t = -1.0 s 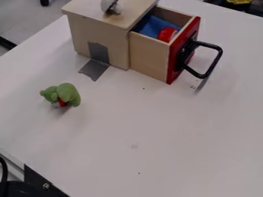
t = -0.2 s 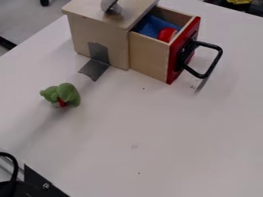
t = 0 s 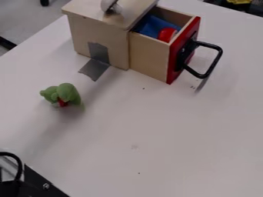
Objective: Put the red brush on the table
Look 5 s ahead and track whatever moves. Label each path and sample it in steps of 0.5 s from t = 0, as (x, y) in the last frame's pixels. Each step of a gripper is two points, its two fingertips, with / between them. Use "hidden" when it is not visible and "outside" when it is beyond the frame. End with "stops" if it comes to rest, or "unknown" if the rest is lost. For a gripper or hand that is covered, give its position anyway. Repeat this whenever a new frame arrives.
red and white brush: (167, 37) (167, 37) (167, 37) (167, 37) (167, 37) (167, 37) (168, 38) (170, 39) (173, 41) (180, 10) (174, 16)
wooden drawer with red front: (162, 44) (162, 44) (162, 44) (162, 44) (162, 44) (162, 44) (164, 45) (170, 47) (176, 49) stops
black robot gripper: outside (173, 0)/(198, 5) (166, 12)/(191, 23) (155, 17)/(179, 28) (149, 19)/(173, 29) (148, 23)/(172, 33) (150, 28)/(174, 38) (157, 34)/(178, 42) (163, 41)/(182, 46) (169, 12)/(188, 19) (163, 18)/(182, 25)

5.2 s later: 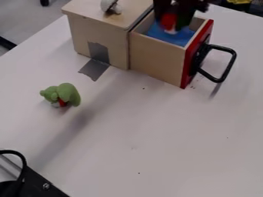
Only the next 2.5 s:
red and white brush: (171, 21) (149, 38) (145, 64) (140, 89) (140, 100) (141, 103)
black robot gripper: (160, 24)/(179, 30) (138, 40)/(157, 51) (134, 66)/(152, 76) (129, 91)/(146, 101) (126, 91)/(146, 107) (128, 82)/(152, 101)

